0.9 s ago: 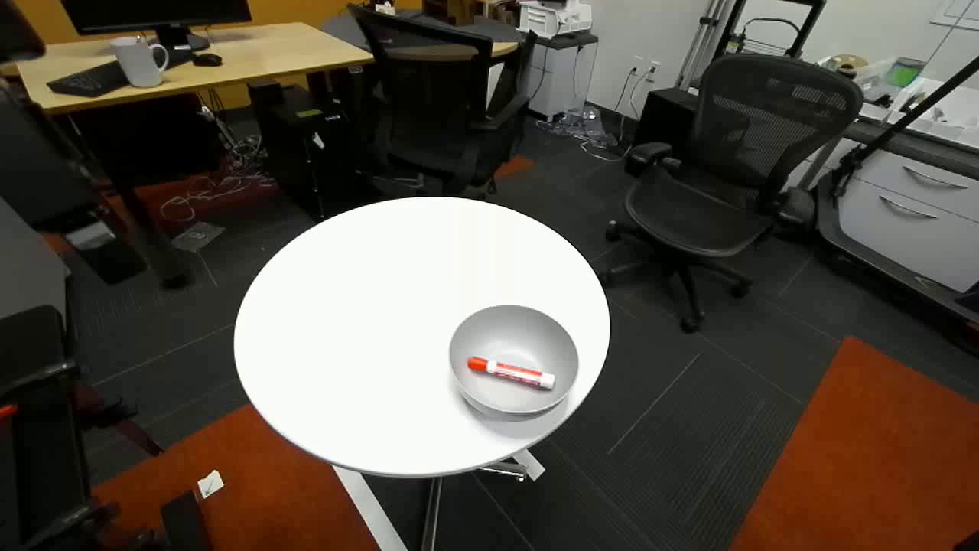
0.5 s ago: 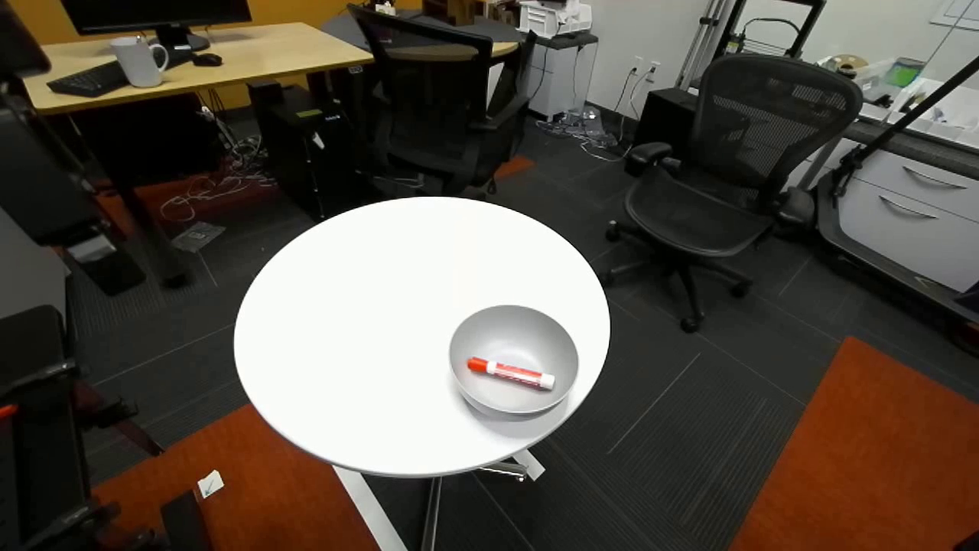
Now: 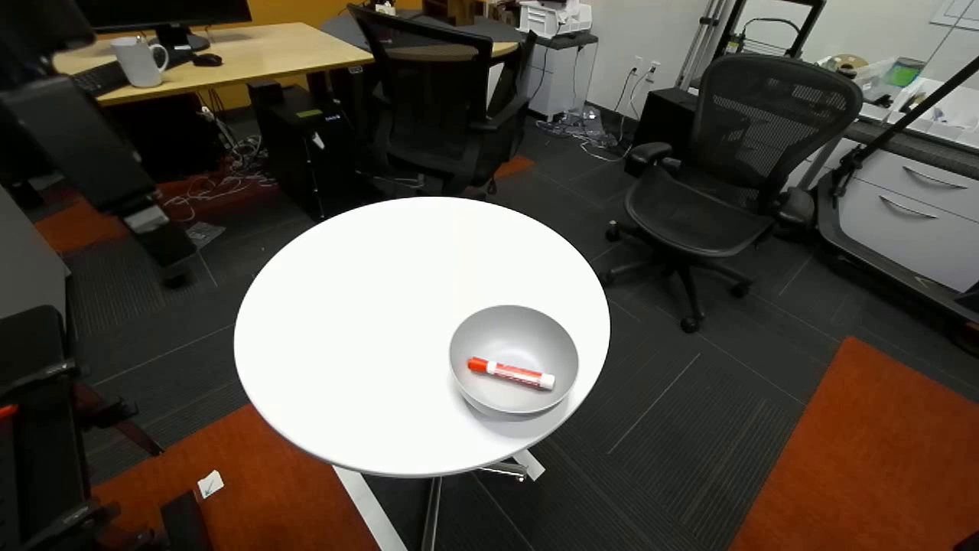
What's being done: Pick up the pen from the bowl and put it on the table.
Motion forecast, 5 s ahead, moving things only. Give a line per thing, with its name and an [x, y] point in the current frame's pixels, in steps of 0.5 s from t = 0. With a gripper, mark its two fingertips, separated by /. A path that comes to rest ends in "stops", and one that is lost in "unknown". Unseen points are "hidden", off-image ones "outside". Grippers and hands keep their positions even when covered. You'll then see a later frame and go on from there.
red and white marker pen: [511, 373] [511, 373] [511, 373] [511, 373] [511, 373] [511, 373] [511, 373] [511, 369] [528, 339] [511, 275] [437, 271]
gripper: [190, 251]/[163, 220] [368, 252]/[329, 210] [487, 287]/[455, 234] [531, 337]/[512, 280] [522, 373]/[510, 318] [517, 388]/[509, 335] [517, 391]/[512, 350] [521, 379]/[519, 367] [540, 353]/[537, 342] [530, 280]/[525, 271] [454, 264]/[448, 257]

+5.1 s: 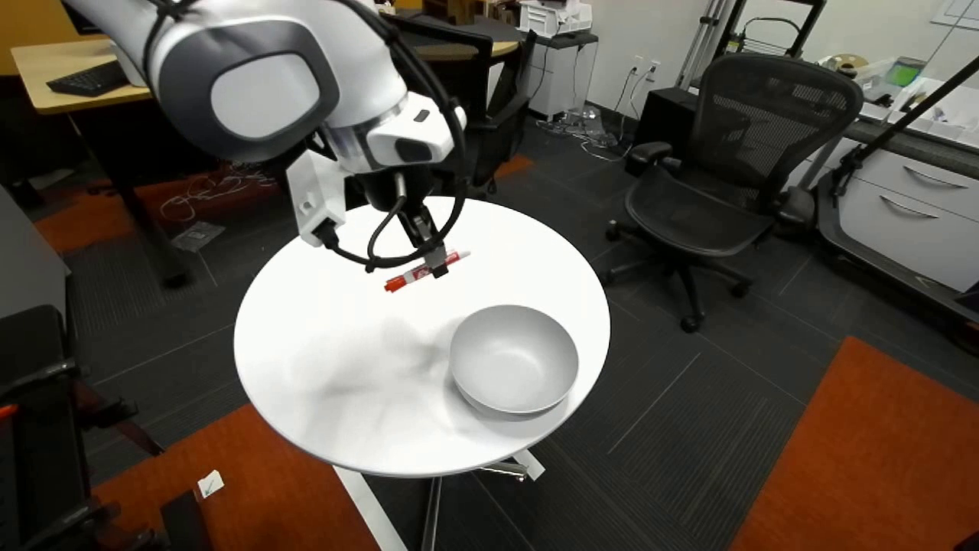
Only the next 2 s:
red and white marker pen: [427, 271] [396, 316] [389, 343] stops
gripper: [443, 271]/[439, 264] [406, 320]/[402, 312] [403, 343]/[399, 335] [415, 350]/[404, 328] [434, 319]/[410, 282]

